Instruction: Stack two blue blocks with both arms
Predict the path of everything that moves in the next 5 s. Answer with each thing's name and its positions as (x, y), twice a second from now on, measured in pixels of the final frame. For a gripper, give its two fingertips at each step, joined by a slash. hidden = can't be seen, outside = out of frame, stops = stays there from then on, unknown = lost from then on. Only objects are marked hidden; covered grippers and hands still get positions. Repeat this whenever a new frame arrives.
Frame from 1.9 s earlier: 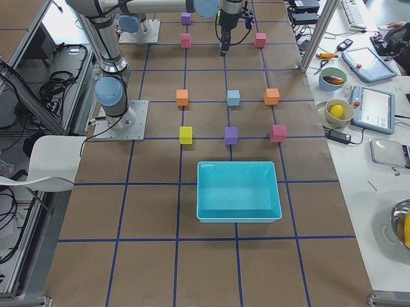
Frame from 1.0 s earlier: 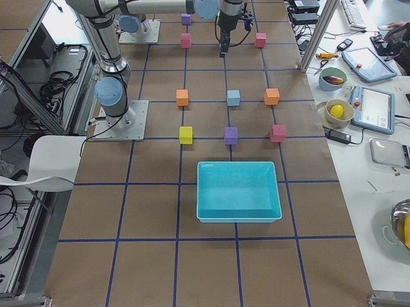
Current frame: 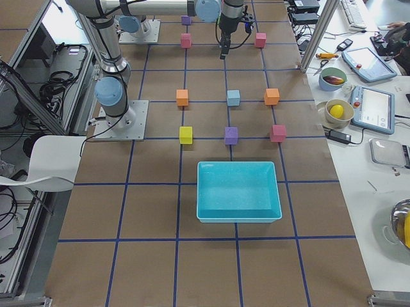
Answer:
light blue block: (233, 98) (233, 98) (233, 98) (233, 98) (233, 96) (235, 86) (237, 76) (237, 70) (236, 65) stops
robot's left gripper: outside outside outside outside outside outside outside outside outside/(227, 6) (224, 18)/(224, 26) (224, 29)/(224, 37)
robot's right gripper: (223, 46)/(222, 59) (230, 59)/(230, 72) (236, 75)/(237, 87) (235, 84)/(237, 96) (233, 90)/(236, 102) (234, 94)/(236, 101) (240, 78)/(241, 85) (237, 65)/(238, 71) stops

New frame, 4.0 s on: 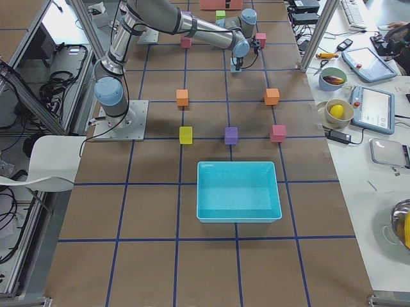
robot's left gripper: outside/(227, 5) (224, 17)/(224, 25) (224, 29)/(224, 36) (225, 34)/(225, 41) (227, 36)/(227, 41) (236, 30)/(236, 34) (239, 36)/(239, 41) (239, 50)/(240, 54) (238, 52)/(239, 59) (239, 44)/(241, 53) (235, 15)/(238, 23)
robot's right gripper: (237, 64)/(237, 69) (237, 64)/(237, 70) (237, 64)/(237, 70) (239, 59)/(239, 70) (245, 57)/(244, 69) (239, 54)/(240, 67) (230, 44)/(232, 58) (227, 43)/(229, 56) stops

